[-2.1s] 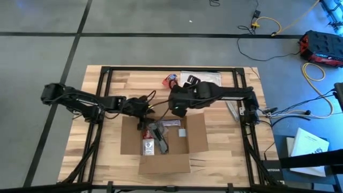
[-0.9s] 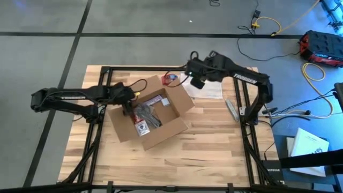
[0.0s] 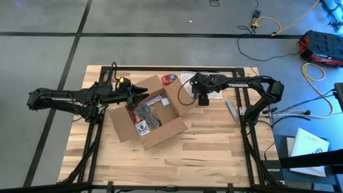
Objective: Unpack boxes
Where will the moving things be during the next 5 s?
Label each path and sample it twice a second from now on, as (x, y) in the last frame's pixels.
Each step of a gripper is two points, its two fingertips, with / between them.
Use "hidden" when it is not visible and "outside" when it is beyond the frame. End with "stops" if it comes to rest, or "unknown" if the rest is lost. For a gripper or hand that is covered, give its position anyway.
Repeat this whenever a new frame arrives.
open cardboard box: (152, 113) (149, 114) (146, 115) stops
translucent zipper pouch: (201, 85) (201, 85) (201, 85) (201, 84) (203, 84) (207, 88) (204, 90) (194, 90) (182, 90) (175, 93) (174, 93)
robot's left gripper: (148, 90)/(149, 94) (152, 93)/(154, 96) (154, 94)/(156, 97) (154, 94)/(156, 97) (154, 94)/(156, 97) (154, 93)/(156, 97) (152, 87)/(154, 91) (149, 76)/(152, 82) (155, 76)/(155, 81) (161, 83)/(158, 89) (164, 85)/(161, 89)
robot's right gripper: (198, 95)/(199, 90) (191, 99)/(190, 94) (188, 97)/(187, 92) (187, 97)/(187, 88) (188, 93)/(188, 88) (193, 95)/(193, 95) (196, 89)/(196, 89) (193, 73)/(193, 73) (188, 76)/(188, 76) (176, 86)/(176, 86) (181, 84)/(181, 84)

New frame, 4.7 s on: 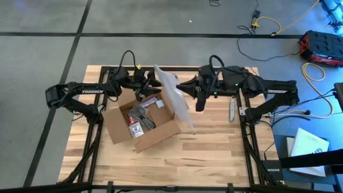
translucent zipper pouch: (174, 94) (174, 93) (170, 93) (169, 85) (168, 77) (169, 77) (171, 83) (172, 89) (171, 92) (168, 96) (181, 89)
robot's left gripper: (164, 85)/(161, 90) (164, 86)/(161, 90) (164, 86)/(163, 88) (156, 83)/(156, 83) (157, 68)/(157, 68) (162, 71)/(162, 71) (166, 87)/(166, 87) (167, 90)/(167, 90) (167, 91)/(167, 91) (168, 91)/(168, 91) (167, 94)/(167, 94)
robot's right gripper: (176, 86)/(176, 86) (179, 84)/(179, 84) (173, 82)/(173, 82) (175, 73)/(175, 71) (180, 65)/(188, 52) (185, 59)/(197, 44) (166, 74)/(172, 60) (152, 89)/(156, 75) (151, 89)/(154, 79) (154, 82)/(154, 81) (172, 74)/(172, 74)

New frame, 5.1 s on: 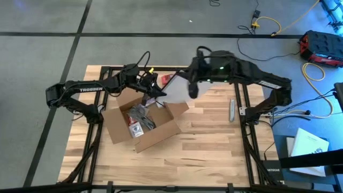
translucent zipper pouch: (184, 87) (192, 92) (187, 98) (185, 100) (182, 98) (177, 95) (174, 92) (174, 94) stops
robot's right gripper: (176, 73)/(176, 73) (187, 81)/(187, 81) (191, 96)/(191, 96) (196, 102)/(196, 102) (195, 96)/(195, 96) (179, 82)/(179, 82) (167, 99)/(167, 99) (169, 102)/(169, 102) (171, 99)/(171, 95) (167, 90)/(169, 76) (167, 97)/(170, 82)

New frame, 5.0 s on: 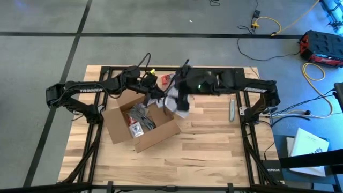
translucent zipper pouch: (176, 95) (175, 86) (174, 78) (167, 79) (171, 76) (176, 74) (170, 83) (173, 83) (171, 85) (170, 87) (169, 91)
robot's left gripper: (167, 95)/(167, 95) (169, 81)/(169, 81) (170, 82)/(170, 82) (169, 83)/(169, 83) (167, 85)/(167, 85) (165, 82)/(165, 82) (166, 82)/(166, 82) (168, 77)/(168, 77) (168, 72)/(168, 72) (169, 74)/(169, 74) (170, 82)/(170, 82)
robot's right gripper: (167, 97)/(170, 82) (169, 97)/(173, 85) (166, 88)/(171, 78) (165, 84)/(166, 83) (168, 82)/(168, 82) (171, 83)/(171, 83) (166, 94)/(166, 87) (172, 83)/(175, 71) (169, 86)/(170, 78) (163, 88)/(163, 82) (163, 86)/(162, 82)

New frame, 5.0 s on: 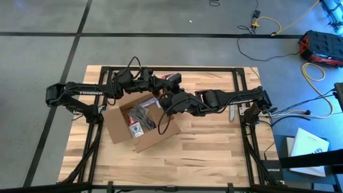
translucent zipper pouch: (169, 91) (170, 92) (170, 92) (170, 91) (171, 87) (175, 87) (180, 85) stops
robot's left gripper: (170, 82)/(170, 82) (171, 83)/(171, 83) (171, 84)/(171, 84) (171, 84)/(171, 84) (170, 82)/(170, 82) (170, 82)/(169, 82) (168, 74)/(168, 74) (168, 73)/(166, 74) (168, 72)/(165, 77) (170, 73)/(168, 81) (170, 73)/(168, 81)
robot's right gripper: (163, 86)/(162, 82) (163, 89)/(163, 87) (165, 88)/(165, 86) (166, 84)/(165, 84) (164, 79)/(164, 79) (170, 78)/(170, 78) (173, 73)/(173, 73) (174, 72)/(174, 72) (174, 71)/(174, 71) (172, 72)/(172, 72) (171, 72)/(171, 72)

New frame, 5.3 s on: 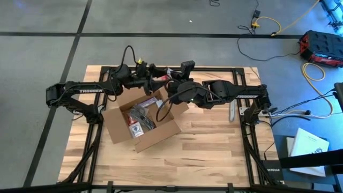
translucent zipper pouch: (178, 84) (178, 84) (177, 84) (177, 84) (177, 85) (178, 86) (181, 90) (184, 95) (187, 97) (190, 97) (193, 93)
robot's left gripper: (169, 73)/(168, 82) (170, 74)/(169, 85) (170, 78)/(169, 84) (169, 79)/(169, 82) (169, 81)/(169, 81) (169, 81)/(169, 81) (169, 81)/(169, 81) (170, 83)/(170, 83) stops
robot's right gripper: (171, 72)/(171, 72) (171, 72)/(171, 72) (170, 72)/(170, 72) (170, 73)/(170, 73) (170, 72)/(170, 72) (169, 77)/(169, 77) (172, 84)/(172, 84) (171, 93)/(171, 93) (173, 89)/(173, 89) (177, 80)/(177, 80) (183, 72)/(183, 72)

